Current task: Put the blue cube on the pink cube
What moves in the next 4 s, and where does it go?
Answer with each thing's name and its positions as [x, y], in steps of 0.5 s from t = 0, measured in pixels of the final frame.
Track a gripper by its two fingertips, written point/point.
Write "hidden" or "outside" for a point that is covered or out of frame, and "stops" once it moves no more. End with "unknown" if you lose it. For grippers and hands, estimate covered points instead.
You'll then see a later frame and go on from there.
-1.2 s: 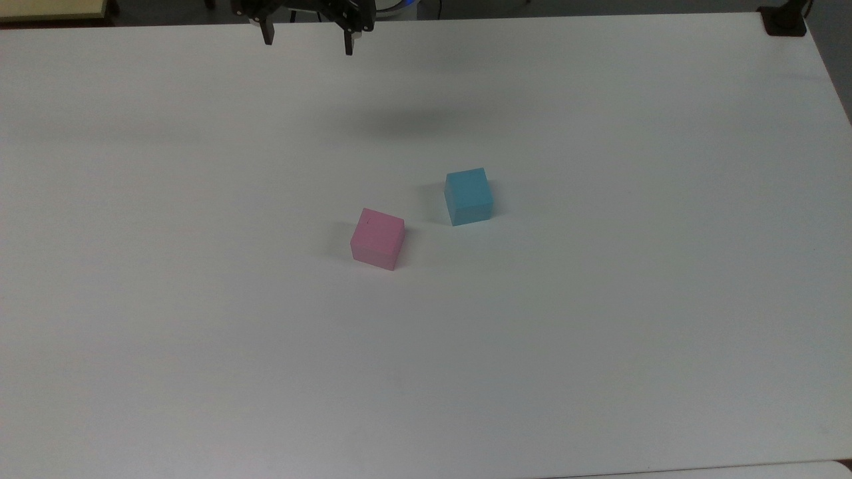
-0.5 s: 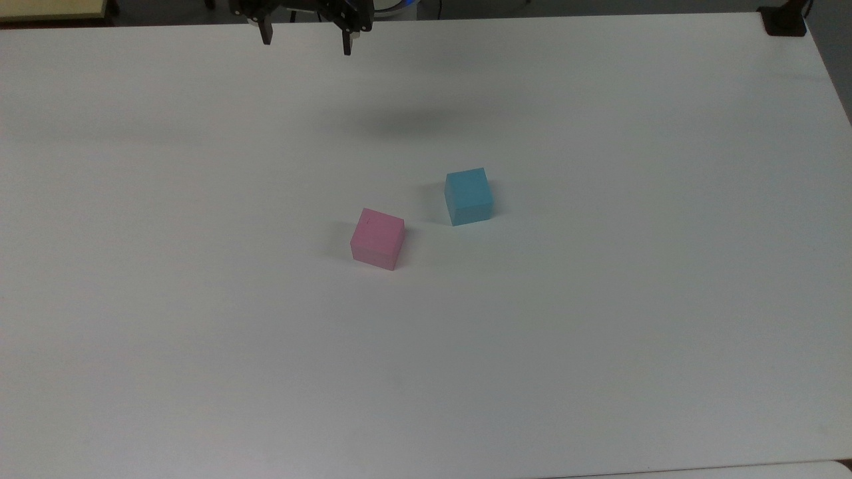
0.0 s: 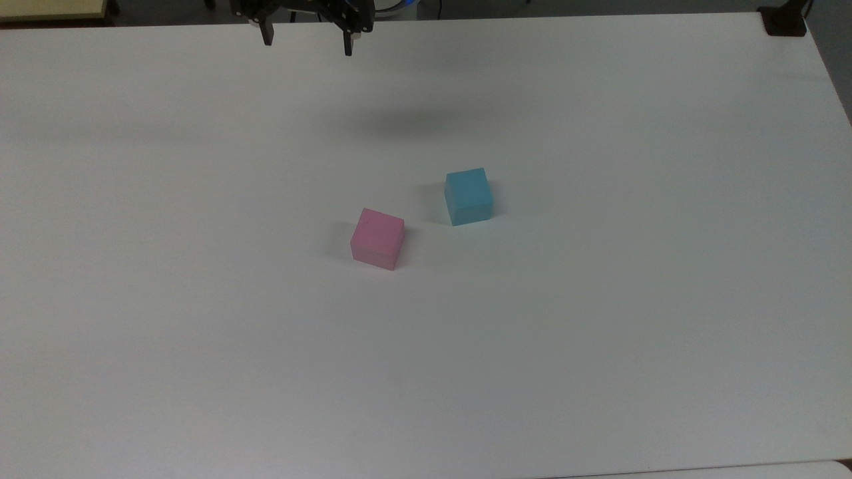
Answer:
blue cube: [469, 197] [469, 197] [469, 197] [469, 197] [469, 196] [437, 193] [381, 197] [370, 217] [367, 222]
gripper: [276, 36]/[348, 46] [336, 69]/[406, 72] [423, 143]/[484, 135] [446, 180]/[502, 170] [455, 197]/[499, 191] [426, 182]/[462, 181] [354, 185]/[391, 188] [350, 210]/[387, 212] [341, 211]/[402, 214]

